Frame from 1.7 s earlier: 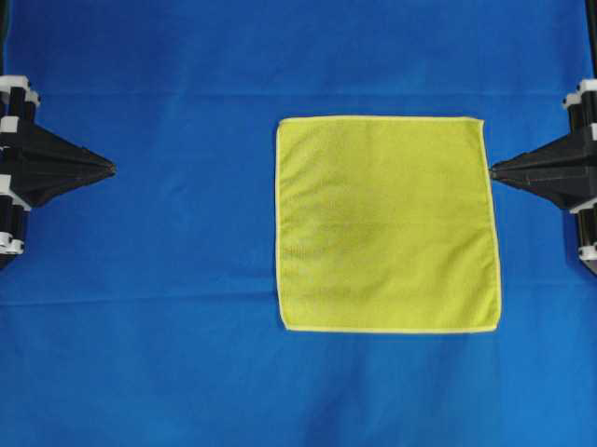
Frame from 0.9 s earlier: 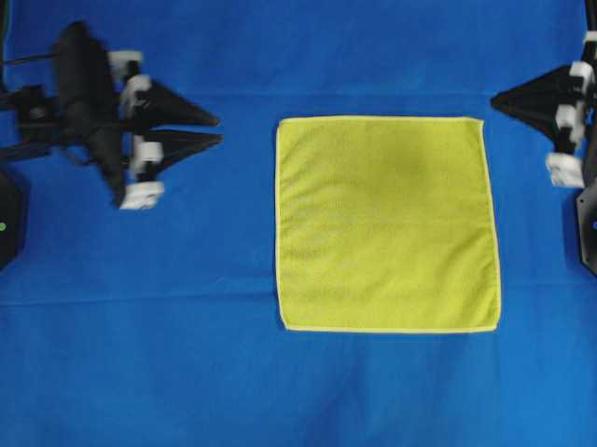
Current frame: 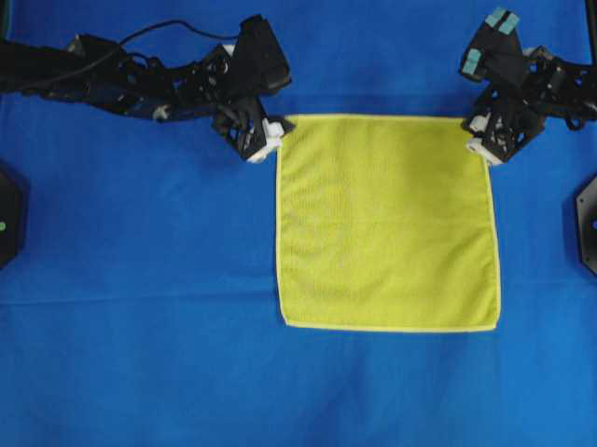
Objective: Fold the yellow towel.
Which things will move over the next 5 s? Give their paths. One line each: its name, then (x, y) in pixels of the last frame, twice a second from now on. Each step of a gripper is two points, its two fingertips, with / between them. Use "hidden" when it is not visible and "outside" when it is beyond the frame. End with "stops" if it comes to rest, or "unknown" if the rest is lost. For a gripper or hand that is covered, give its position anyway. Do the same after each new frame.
yellow towel: (386, 223) (387, 222) (388, 220) (389, 225) (392, 258) (389, 275) (387, 280) (388, 281) (390, 281) (388, 280) (386, 278)
robot's left gripper: (285, 83)/(304, 127) (290, 117)/(293, 125) (292, 116)/(295, 124) (301, 126)/(304, 135) (305, 255)/(304, 265) (296, 324)/(294, 335) (304, 313)/(294, 351) (304, 267)/(297, 310) (299, 208)/(299, 247) (296, 209)/(297, 244) (287, 233)/(287, 241)
robot's right gripper: (455, 131)/(478, 92) (465, 124)/(474, 109) (470, 115)/(479, 100) (471, 121)/(480, 105) (479, 220)/(484, 203) (496, 309)/(498, 290) (491, 319)/(493, 298) (479, 290)/(488, 240) (477, 242)/(494, 197) (476, 248)/(493, 207) (480, 236)/(486, 219)

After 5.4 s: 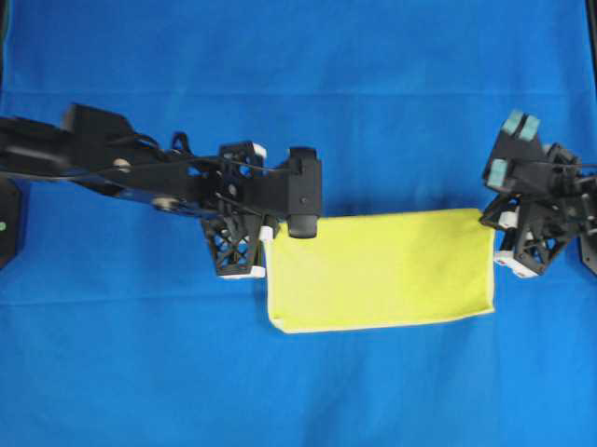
yellow towel: (381, 270) (385, 242) (390, 214) (396, 193) (405, 196) (414, 200) (414, 203) (386, 205) (358, 207) (340, 207) (337, 208)
robot's left gripper: (288, 222)/(288, 231) (281, 209)/(281, 219) (285, 230)/(284, 241) (346, 294)/(342, 305) (377, 308)/(373, 319) (448, 323)/(445, 334) (410, 321)/(407, 331) (327, 318)/(324, 327) (325, 311)/(320, 328) (310, 286)/(294, 339) (256, 255)/(240, 313)
robot's right gripper: (480, 224)/(487, 207) (497, 202)/(505, 183) (491, 154)/(502, 134) (422, 70)/(435, 51) (366, 57)/(378, 38) (449, 56)/(462, 38) (398, 89)/(408, 71) (325, 95)/(334, 78) (324, 98)/(335, 76) (339, 108)/(367, 62) (390, 137)/(414, 83)

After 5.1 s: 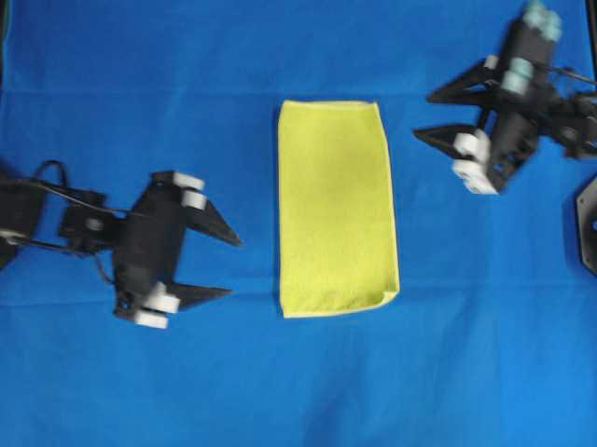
yellow towel: (337, 209) (337, 209) (337, 209) (337, 209) (337, 209) (337, 204) (337, 189) (337, 168) (337, 154) (340, 172) (337, 195)
robot's left gripper: (248, 241)/(233, 300) (173, 159)/(167, 224) (179, 146)/(177, 209) (270, 83)/(282, 135) (296, 78)/(311, 120) (292, 86)/(305, 120) (297, 99)/(300, 109) (303, 63)/(307, 73) (306, 44)/(309, 55) (298, 110)/(300, 123) (283, 196)/(282, 207)
robot's right gripper: (406, 142)/(428, 88) (458, 159)/(473, 101) (451, 145)/(469, 89) (404, 108)/(432, 61) (364, 122)/(389, 78) (358, 123)/(380, 86) (365, 113)/(373, 98) (379, 82)/(389, 68) (385, 59)/(397, 44) (391, 111)/(401, 93) (389, 177)/(398, 160)

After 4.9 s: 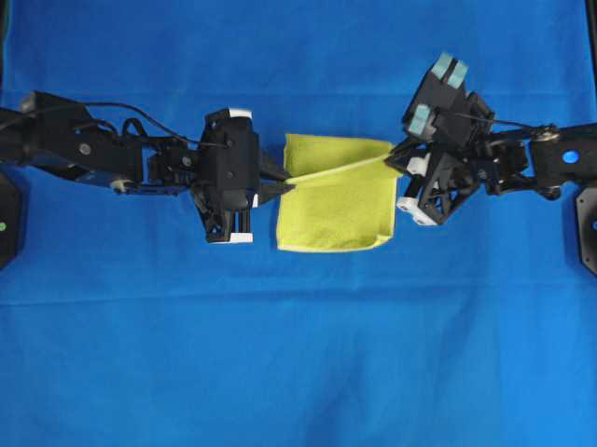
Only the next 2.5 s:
robot's left gripper: (284, 187)/(284, 199) (283, 233)/(281, 244) (291, 220)/(285, 261) (285, 213)/(279, 257) (209, 180)/(203, 232) (97, 159)/(91, 215)
robot's right gripper: (390, 167)/(400, 150) (377, 212)/(385, 195) (373, 225)/(390, 185) (360, 235)/(375, 186) (427, 183)/(446, 129) (508, 169)/(521, 113)

